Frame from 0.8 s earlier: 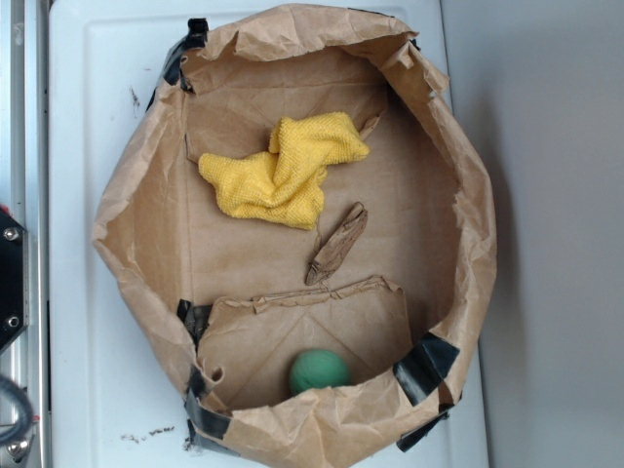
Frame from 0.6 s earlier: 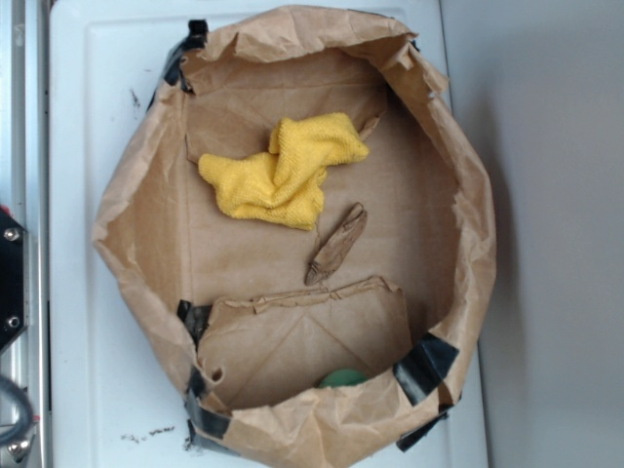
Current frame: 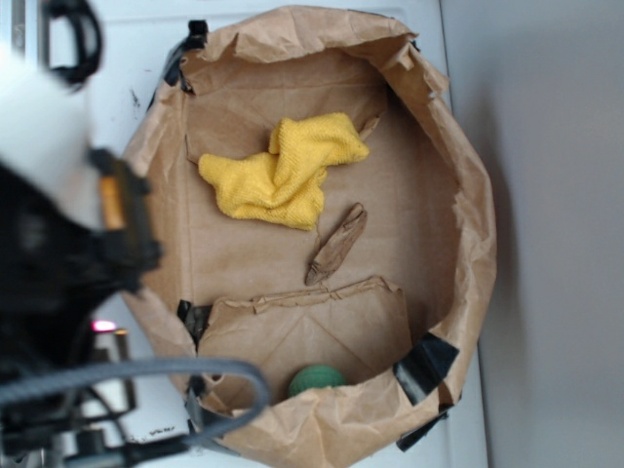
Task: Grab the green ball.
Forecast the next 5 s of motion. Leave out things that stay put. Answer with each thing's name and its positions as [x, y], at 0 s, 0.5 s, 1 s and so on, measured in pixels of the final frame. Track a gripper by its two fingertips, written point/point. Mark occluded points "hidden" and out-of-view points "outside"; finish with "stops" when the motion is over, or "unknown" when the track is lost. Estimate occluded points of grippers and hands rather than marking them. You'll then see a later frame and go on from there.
green ball: [318, 395] [322, 397] [331, 399] [334, 400] [334, 400] [334, 400] [334, 400] [334, 400] [334, 400] [334, 403] [336, 406]
black robot gripper: outside [108, 332]/[181, 261] [184, 307]/[257, 249] [240, 294]/[313, 247] [268, 328]/[344, 291] [261, 368]/[341, 339] [256, 383]/[339, 356] [297, 342]/[377, 313] [297, 372]/[379, 353] [293, 407]/[376, 393] [294, 415]/[377, 403]

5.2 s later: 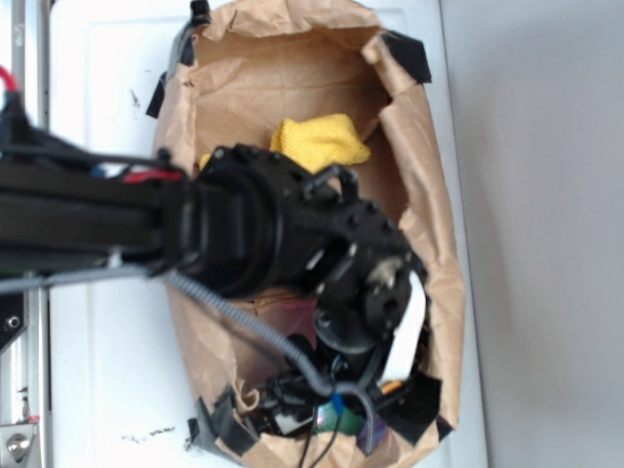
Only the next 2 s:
green ball: [337, 408] [350, 397] [344, 375] [351, 300] [355, 255]
black robot gripper: [295, 417]/[377, 406] [311, 403]/[387, 392] [308, 382]/[380, 369] [315, 310]/[385, 286] [320, 267]/[388, 236]

